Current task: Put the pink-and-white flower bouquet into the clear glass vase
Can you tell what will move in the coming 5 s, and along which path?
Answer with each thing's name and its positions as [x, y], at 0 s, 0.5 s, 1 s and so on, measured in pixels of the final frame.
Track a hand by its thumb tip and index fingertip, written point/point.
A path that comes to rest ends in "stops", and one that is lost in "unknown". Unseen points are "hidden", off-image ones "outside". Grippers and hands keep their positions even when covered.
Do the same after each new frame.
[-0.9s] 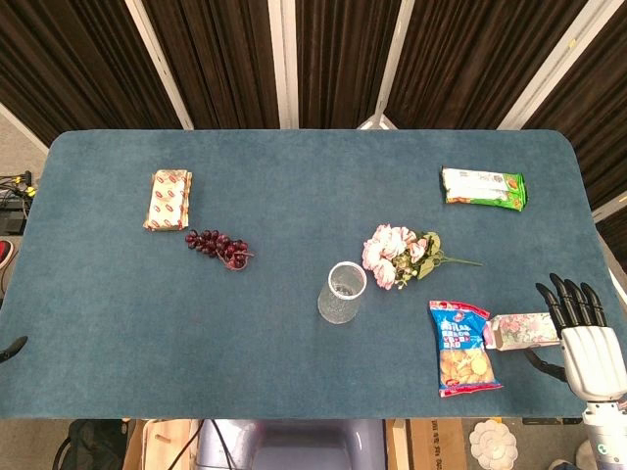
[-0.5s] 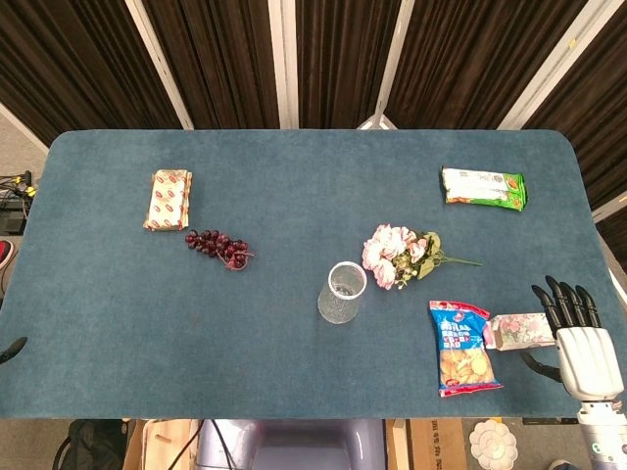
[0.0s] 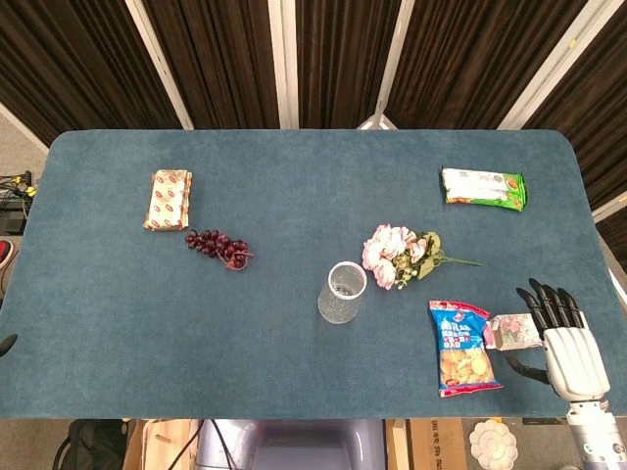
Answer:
pink-and-white flower bouquet: [405, 256] [405, 256] [405, 254] [405, 253] [405, 253] [405, 255] [402, 252] [412, 205] [424, 151] [406, 155] [384, 178]
left robot hand: [17, 335]/[0, 277] [19, 334]/[0, 276] [17, 333]/[0, 275] [17, 331]/[0, 273] [19, 329]/[0, 271] [23, 329]/[0, 270] [25, 328]/[0, 269] [26, 327]/[0, 268] [27, 326]/[0, 268] [27, 323]/[0, 265] [24, 321]/[0, 263]
right robot hand: [507, 357]/[517, 289] [484, 328]/[485, 258] [446, 301]/[446, 240] [413, 282]/[412, 226] [400, 275]/[398, 222] [404, 269]/[399, 226] [403, 263]/[400, 227] [419, 220]/[423, 179] [425, 179]/[440, 148] [406, 187]/[426, 161] [386, 210]/[405, 184]

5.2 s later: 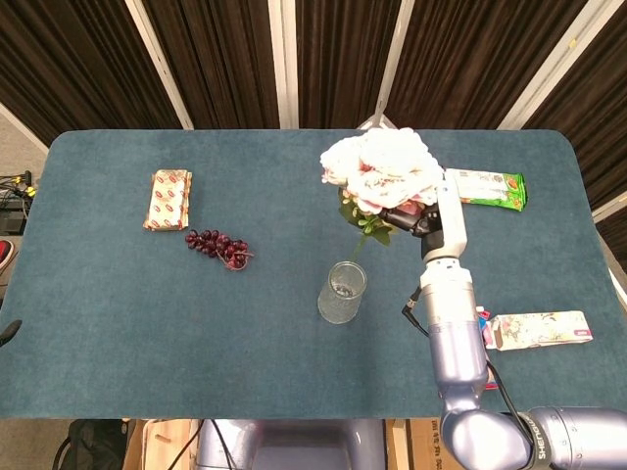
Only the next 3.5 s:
pink-and-white flower bouquet: [380, 182] [392, 209] [390, 227] [377, 243] [353, 255] [337, 255] stops
right robot hand: [382, 214]/[401, 188] [393, 237]/[409, 210] [394, 254]/[406, 227] [385, 269]/[394, 240] [366, 285]/[369, 248] [344, 286]/[358, 224] [392, 290]/[417, 210] [485, 308]/[511, 226]

